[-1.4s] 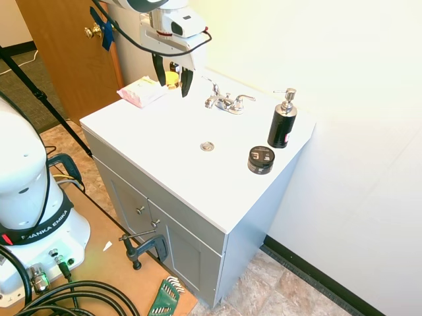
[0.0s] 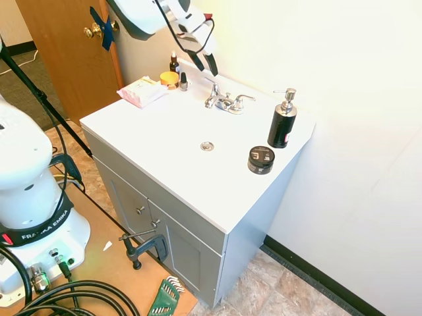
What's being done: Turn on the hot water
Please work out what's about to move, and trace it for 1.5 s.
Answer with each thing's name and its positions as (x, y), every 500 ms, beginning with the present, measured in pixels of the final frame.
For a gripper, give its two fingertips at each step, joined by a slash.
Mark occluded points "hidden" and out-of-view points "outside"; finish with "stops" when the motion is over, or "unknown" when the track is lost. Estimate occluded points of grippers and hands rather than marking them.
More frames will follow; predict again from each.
gripper: (215, 73)/(203, 68) (221, 80)/(210, 75) (219, 92)/(207, 87) (217, 104)/(206, 97)

